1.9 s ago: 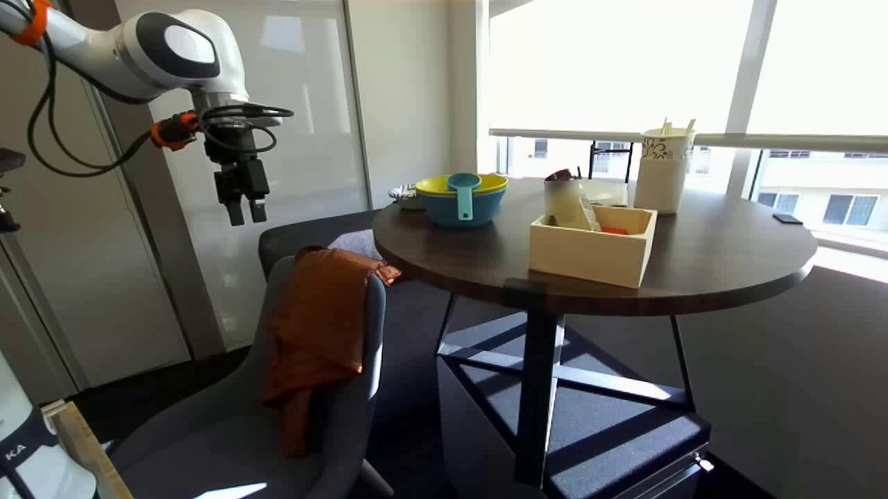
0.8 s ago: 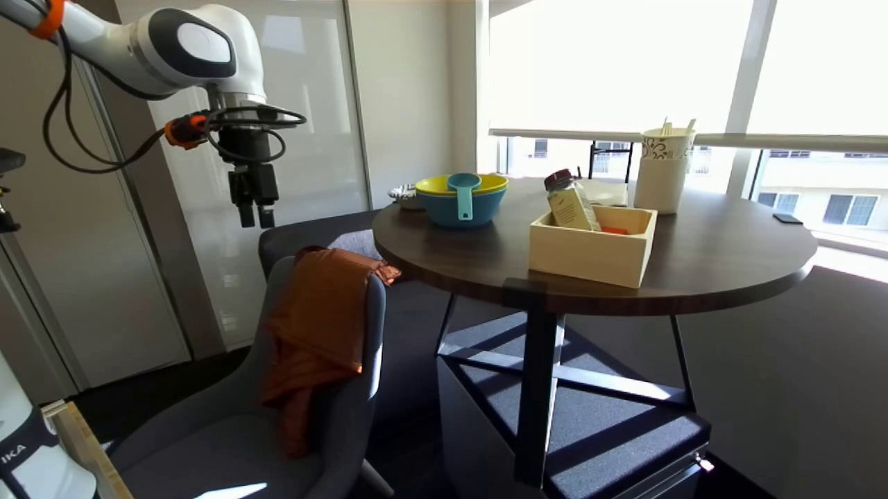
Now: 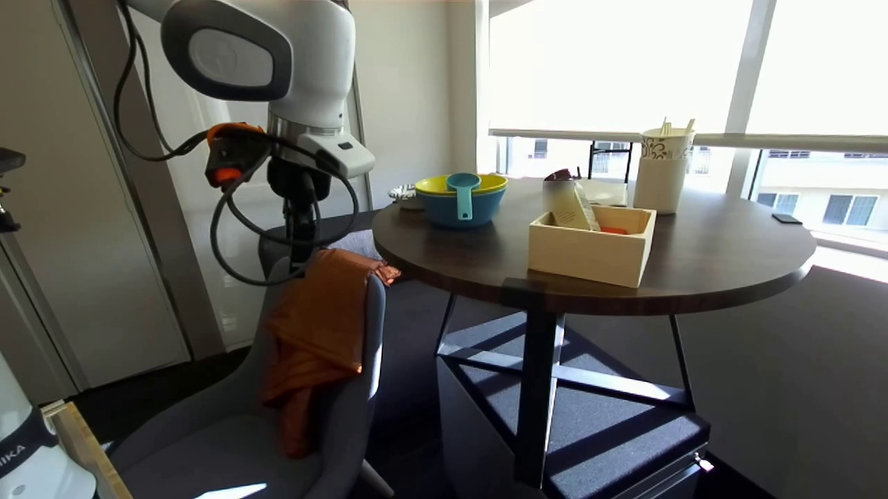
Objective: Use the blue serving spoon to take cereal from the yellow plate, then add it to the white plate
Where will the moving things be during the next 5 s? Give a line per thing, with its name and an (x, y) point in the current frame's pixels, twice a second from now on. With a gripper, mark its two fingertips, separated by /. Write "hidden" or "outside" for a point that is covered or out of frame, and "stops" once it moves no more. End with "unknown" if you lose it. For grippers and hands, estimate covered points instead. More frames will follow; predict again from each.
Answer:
gripper: (296, 275)/(292, 242) (297, 275)/(293, 240) (300, 272)/(297, 237) (358, 218)/(357, 172) (382, 202)/(385, 153) (411, 201)/(420, 149) (442, 221)/(452, 169) (460, 226)/(468, 173) (469, 234)/(476, 181) (462, 220)/(469, 167) (465, 216)/(473, 163)

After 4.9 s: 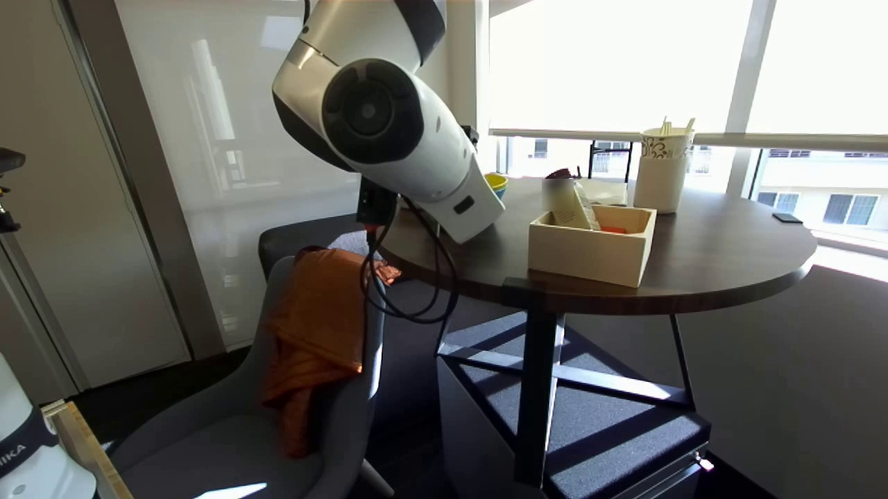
blue serving spoon: hidden hidden hidden hidden (450, 126) (447, 112) (444, 111) (441, 126) (452, 122) (479, 108) (488, 122)
gripper: (465, 219)/(473, 165) (471, 192)/(476, 144) (482, 168)/(483, 149) (482, 147)/(482, 142) (464, 113)/(462, 108) (444, 63)/(442, 59) (451, 43)/(447, 40) (441, 99)/(437, 96) (451, 83)/(448, 81) (466, 60)/(462, 60) (480, 85)/(476, 87)

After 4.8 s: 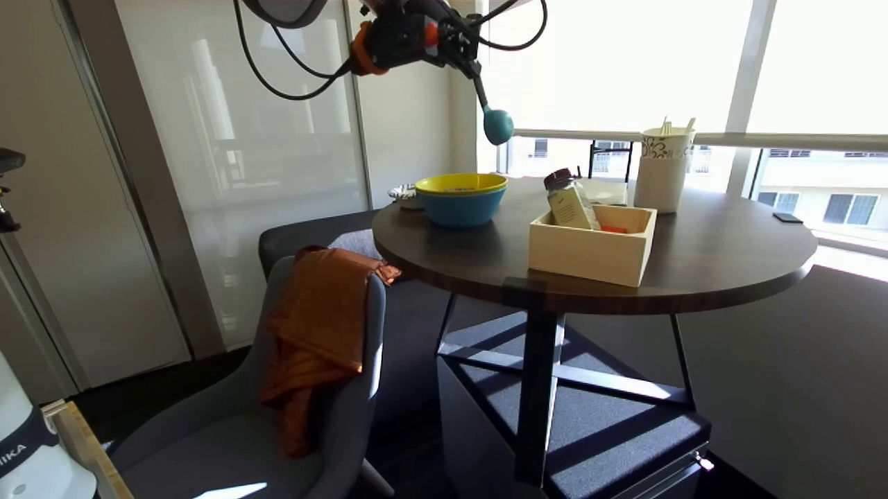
blue serving spoon: (493, 115) (481, 132) (470, 148) (477, 160) (456, 175) (439, 177) (445, 177) (448, 182) stops
yellow bowl: (461, 191) (461, 191) (461, 191) (461, 191) (458, 191) (444, 190) stops
blue bowl: (461, 207) (461, 207) (461, 207) (461, 207) (458, 207) (444, 205) stops
gripper: (477, 72)/(473, 73) (462, 108)/(458, 109) (457, 107)/(453, 108) (460, 123)/(456, 125) (441, 148)/(437, 149) (428, 147)/(424, 148) (443, 149)/(439, 148) (456, 157)/(453, 154) (461, 163)/(459, 160) (460, 171)/(458, 168) (459, 179)/(458, 175)

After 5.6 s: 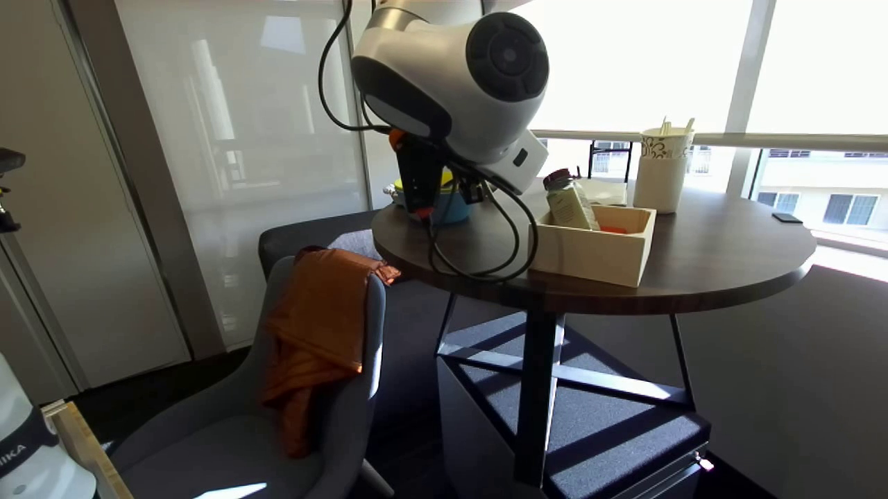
blue serving spoon: (441, 184) (439, 177) (437, 166) hidden hidden hidden (423, 138) (425, 142) (428, 147) (431, 151) (430, 155)
gripper: (460, 180)/(459, 176) (451, 167)/(450, 162) (452, 149)/(452, 145) (451, 130)/(450, 125) (432, 123)/(431, 118) (426, 122)/(425, 118) (432, 125)/(431, 121) (433, 129)/(432, 125) (436, 134)/(434, 130) stops

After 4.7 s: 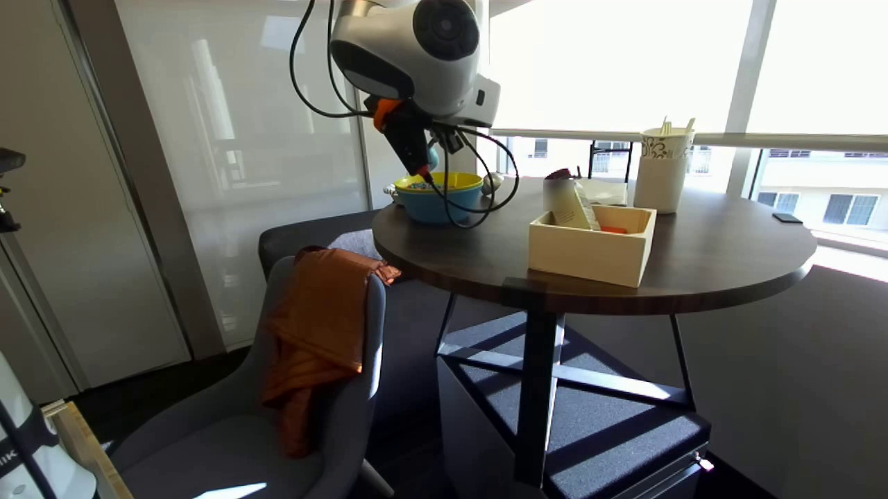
blue serving spoon: (431, 152) (430, 156) (428, 159) (425, 161) (422, 159) (421, 157) (426, 155) (431, 153) (436, 153) (442, 154) (448, 169)
gripper: (437, 138)/(435, 135) (437, 137)/(434, 134) (432, 140)/(429, 137) (425, 144)/(422, 142) (420, 144)/(417, 143) (413, 135)/(409, 134) (414, 134)/(411, 135) (407, 131)/(404, 131) (411, 113)/(407, 113) (442, 121)/(438, 118) (456, 150)/(454, 147)

